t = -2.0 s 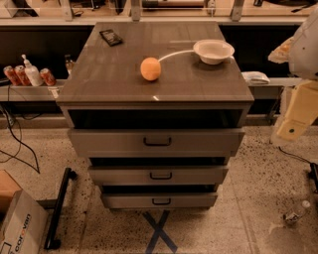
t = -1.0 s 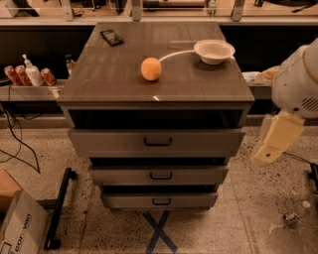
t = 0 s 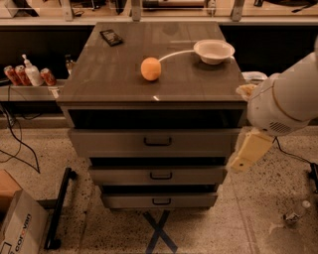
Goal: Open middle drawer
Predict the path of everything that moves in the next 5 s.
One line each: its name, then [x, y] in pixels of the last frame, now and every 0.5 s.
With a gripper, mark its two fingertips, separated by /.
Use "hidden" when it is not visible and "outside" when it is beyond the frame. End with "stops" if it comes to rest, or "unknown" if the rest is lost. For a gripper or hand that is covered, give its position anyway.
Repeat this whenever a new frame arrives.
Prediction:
robot gripper: [237, 90]/[229, 169] [226, 100]/[215, 177] [222, 115]/[211, 189] [220, 129]/[207, 199] [217, 136]/[204, 204] [214, 143]/[201, 208] [209, 150]/[197, 214] [203, 155]/[194, 214] [202, 160]/[192, 214] [202, 165]/[190, 213] [203, 166]/[188, 213]

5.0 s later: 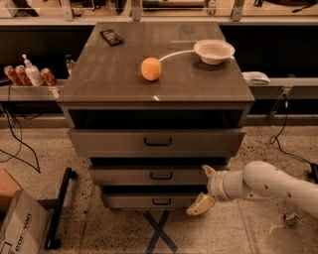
grey drawer with black handle: [158, 173] [158, 173] [158, 173] [158, 173] [158, 173] [158, 174] [158, 177] stops
robot gripper: [203, 166]/[188, 213] [201, 166]/[184, 209] [199, 163]/[182, 203] [197, 159]/[183, 196] [195, 159]/[182, 190] [192, 163]/[184, 184] [188, 170]/[185, 183] [189, 169]/[185, 187] [191, 164]/[186, 195] [193, 164]/[187, 202] [192, 174]/[189, 200]

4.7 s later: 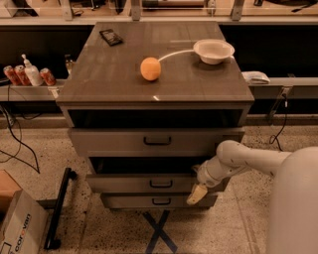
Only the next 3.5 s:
grey drawer with black handle: [158, 177] [158, 181] [158, 187] [158, 191] [158, 189] [158, 191] [158, 194] [158, 196]
robot gripper: [193, 168]/[188, 203] [192, 177]/[189, 199] [190, 191]/[190, 207] [190, 198]/[191, 218] [190, 188]/[190, 224] [191, 195]/[193, 235] [192, 203]/[195, 246] [192, 208]/[194, 238]

